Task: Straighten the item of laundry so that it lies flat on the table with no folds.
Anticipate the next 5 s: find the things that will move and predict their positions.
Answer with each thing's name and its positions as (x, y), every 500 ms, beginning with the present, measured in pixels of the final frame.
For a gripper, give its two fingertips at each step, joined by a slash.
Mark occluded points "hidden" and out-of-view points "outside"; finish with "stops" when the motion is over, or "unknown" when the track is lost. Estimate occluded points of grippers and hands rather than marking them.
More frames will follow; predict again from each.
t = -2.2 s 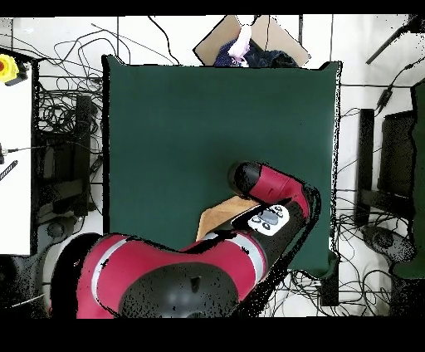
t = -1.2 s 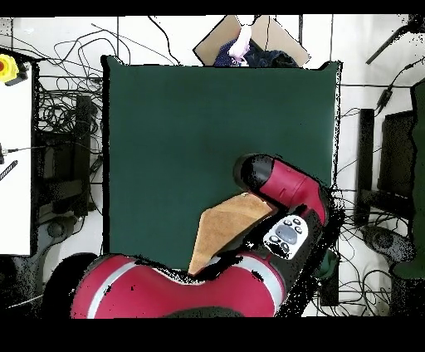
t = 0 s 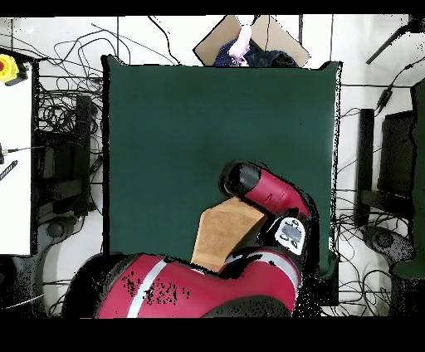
tan towel: (238, 239) (238, 239) (239, 239) (239, 238) (241, 238) (242, 236) (240, 234) (238, 229) (237, 223) (237, 217) (238, 211)
gripper: (246, 183)/(250, 195) (247, 188)/(250, 199) (253, 193)/(257, 203) (257, 197)/(257, 197) (260, 198)/(260, 198) (262, 198)/(262, 198) (262, 198)/(262, 198) (257, 192)/(257, 192) (257, 187)/(257, 187) (258, 181)/(258, 181) (259, 173)/(259, 173)

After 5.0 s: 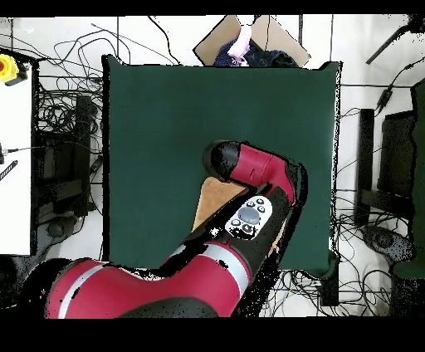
tan towel: (238, 211) (239, 206) (239, 203) (239, 201) (240, 197) (241, 193) (249, 174) (256, 166) stops
gripper: (259, 173)/(259, 173) (258, 167)/(258, 167) (259, 164)/(259, 164) (258, 161)/(258, 161) (254, 156)/(254, 156) (251, 152)/(251, 152) (273, 132)/(273, 132) (284, 135)/(286, 139) (278, 131)/(286, 142) (279, 129)/(287, 139) (310, 122)/(321, 132)

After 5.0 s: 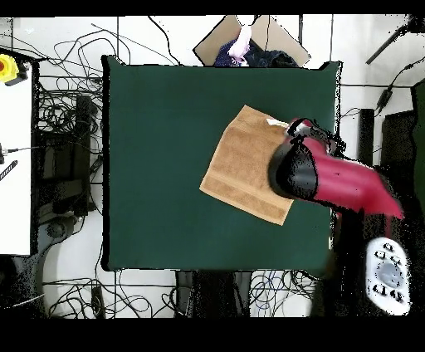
gripper: (311, 123)/(322, 132) (338, 188)/(352, 191) (285, 214)/(299, 213) (270, 197)/(283, 196) (282, 178)/(295, 179) (278, 192)/(290, 195) (276, 199)/(287, 202) (271, 207)/(282, 210) (266, 214)/(277, 217) (265, 216)/(277, 219) (273, 212)/(284, 216)

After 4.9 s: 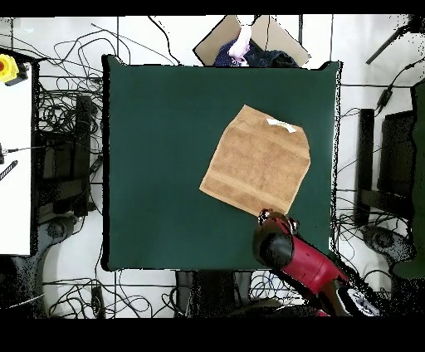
gripper: (270, 213)/(281, 216) (267, 210)/(279, 213) (257, 202)/(268, 206) (245, 202)/(257, 205) (232, 192)/(243, 195) (217, 198)/(228, 200) (215, 200)/(225, 202) (222, 202)/(233, 205) (225, 201)/(236, 205) (229, 201)/(239, 206) (229, 201)/(240, 206)

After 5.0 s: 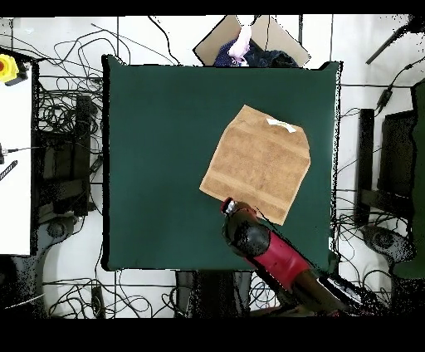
gripper: (229, 201)/(240, 206) (235, 196)/(246, 201) (250, 187)/(260, 192) (243, 198)/(254, 203) (239, 206)/(249, 210) (239, 207)/(249, 211) (249, 200)/(259, 204) (250, 200)/(260, 204) (256, 202)/(256, 202) stops

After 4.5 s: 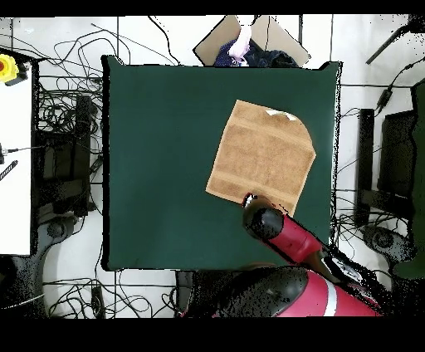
gripper: (256, 202)/(256, 202) (258, 200)/(258, 200) (261, 197)/(261, 197) (259, 193)/(270, 197) (260, 192)/(271, 196) (261, 191)/(271, 196) (264, 191)/(269, 193) (267, 192)/(267, 192) (267, 192)/(267, 192) (264, 191)/(264, 191) (250, 196)/(250, 196)

